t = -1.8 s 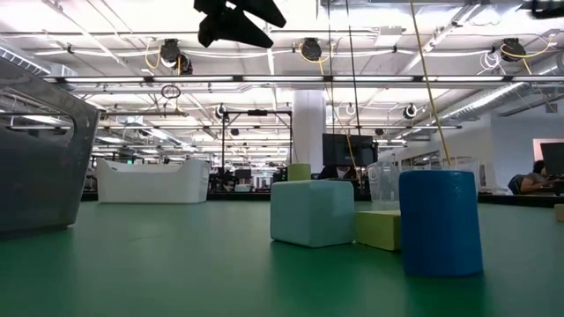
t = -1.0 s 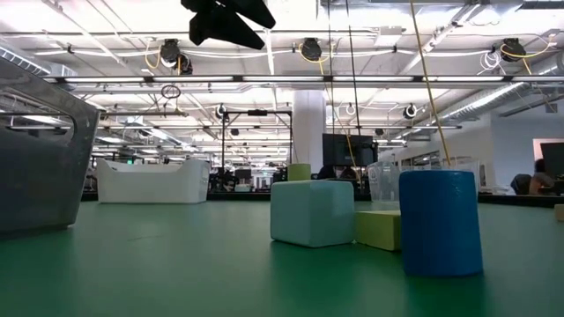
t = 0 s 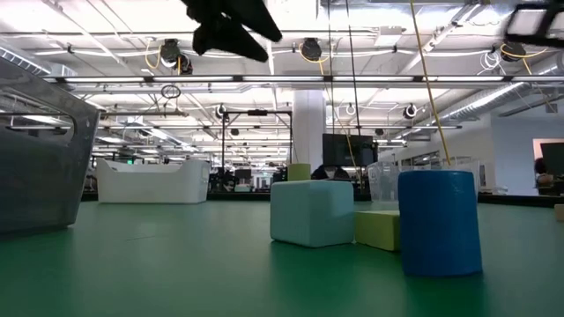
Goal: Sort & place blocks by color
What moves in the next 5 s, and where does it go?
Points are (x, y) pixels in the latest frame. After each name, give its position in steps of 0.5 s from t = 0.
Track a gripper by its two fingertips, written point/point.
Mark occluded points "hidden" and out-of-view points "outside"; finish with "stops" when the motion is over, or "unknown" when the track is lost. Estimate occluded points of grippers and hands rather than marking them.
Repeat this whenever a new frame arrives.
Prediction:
green cylinder block: (299, 180) (299, 180) (298, 180) (296, 161) (293, 115) (289, 69) (271, 53) (232, 82) (171, 138) (164, 138) (164, 168)
robot's left gripper: (269, 61)/(280, 43) (294, 129)/(310, 126) (305, 161)/(323, 161) (296, 168)/(314, 169) (295, 173)/(307, 172) (286, 74)/(297, 68) (275, 26)/(284, 19) (229, 75)/(239, 75) (172, 128)/(183, 130) (164, 129)/(176, 131) (163, 130)/(183, 132)
robot's right gripper: outside (384, 17)/(378, 44) (384, 68)/(382, 86) (386, 72)/(383, 88) (387, 74)/(382, 87) (369, 79)/(374, 88) (362, 65)/(369, 75) (364, 67)/(373, 78) (358, 84)/(368, 95) (350, 105)/(359, 115) (342, 131)/(345, 138)

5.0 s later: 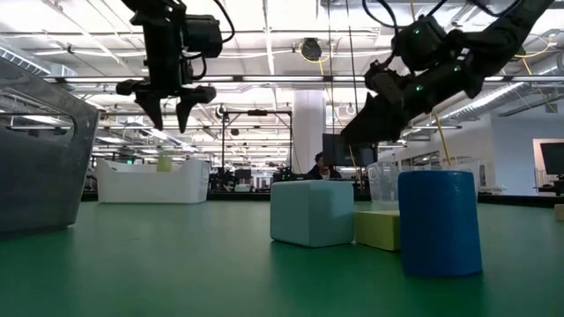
robot's left gripper: (163, 130)/(183, 132) (171, 129)/(188, 130) (173, 128)/(191, 129) (175, 127)/(193, 127) stops
robot's right gripper: (342, 131)/(345, 138) (321, 140)/(317, 147) (325, 179)/(314, 179) (309, 207)/(300, 204) (313, 196)/(304, 194) (308, 195)/(299, 194) (293, 202)/(287, 198) (289, 220)/(287, 218) (292, 222)/(292, 222) (293, 226)/(295, 227) (311, 220)/(302, 209)

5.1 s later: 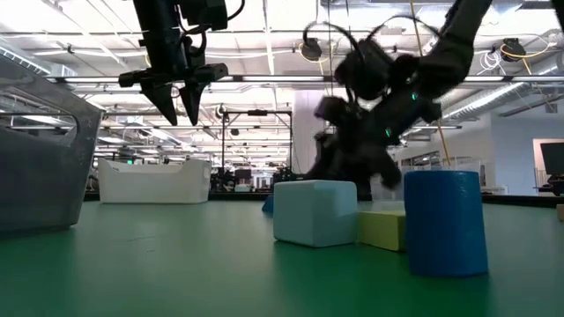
dark blue wedge block: (274, 203) (274, 203) (274, 203) (274, 203) hidden (264, 196) (277, 159) (291, 87) (295, 49) hidden hidden
robot's left gripper: (177, 125)/(195, 125) (178, 124)/(195, 125) (179, 125)/(192, 127) (179, 125)/(190, 129) (179, 125)/(190, 129) (178, 126)/(191, 128) (183, 129)/(194, 130) (259, 87)/(265, 76) (271, 34)/(283, 31) (279, 20)/(291, 17) (281, 21)/(292, 17)
robot's right gripper: (311, 195)/(303, 187) (296, 155)/(307, 164) (267, 173)/(286, 185) (275, 192)/(299, 195) (280, 216)/(299, 217) (290, 227)/(295, 226) (278, 157)/(281, 157) (295, 77)/(298, 78) (303, 43)/(307, 48) (297, 21)/(300, 26) (296, 12)/(299, 18)

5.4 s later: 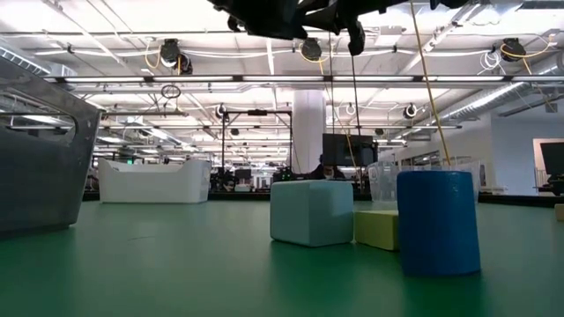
robot's left gripper: (293, 35)/(305, 35) (290, 28)/(302, 31) (287, 42)/(295, 43) (293, 40)/(298, 40) (290, 38)/(303, 39) (290, 41)/(300, 41) (292, 41)/(302, 39) (293, 40)/(303, 38) (293, 40)/(304, 37) (296, 43)/(303, 42) (302, 41)/(307, 38)
robot's right gripper: (296, 10)/(298, 15) (297, 20)/(300, 25) (298, 24)/(300, 29) (298, 24)/(300, 29) (300, 37)/(300, 37) (299, 36)/(299, 37) (296, 33)/(298, 37) (295, 33)/(297, 37) (294, 36)/(296, 40) (295, 31)/(298, 37) (293, 25)/(298, 38)

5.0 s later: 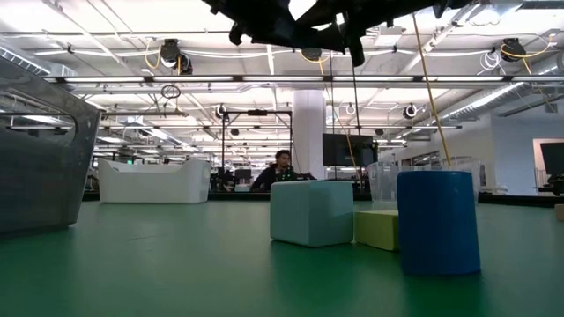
robot's left gripper: (302, 41)/(307, 38) (304, 35)/(309, 33) (307, 34)/(308, 33) (312, 25)/(312, 25) (313, 23)/(313, 23) outside outside outside outside outside outside
robot's right gripper: (293, 25)/(298, 38) (292, 21)/(297, 35) (294, 17)/(300, 36) (317, 16)/(323, 33) (334, 55)/(342, 66) (365, 96)/(372, 103) (359, 43)/(360, 66) (374, 4)/(368, 43) outside/(381, 36) outside/(364, 15) (325, 42)/(315, 66)

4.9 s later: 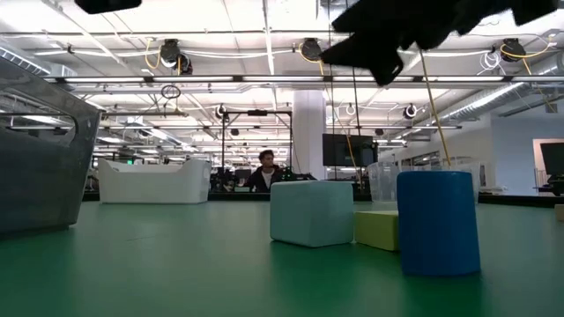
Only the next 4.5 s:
light blue cube: (312, 213) (312, 213) (311, 213) (306, 197) (316, 115) (408, 33) hidden hidden hidden hidden
flat green rectangular block: (390, 230) (390, 230) (389, 229) (382, 227) (377, 226) stops
robot's left gripper: outside outside outside outside outside outside (306, 53)/(320, 18) (339, 127)/(348, 100) (344, 154)/(344, 149) (365, 172)/(372, 171)
robot's right gripper: (335, 26)/(325, 54) (333, 88)/(304, 112) (319, 179)/(286, 179) (320, 207)/(297, 206) (308, 95)/(296, 113) outside/(433, 30) outside outside outside outside

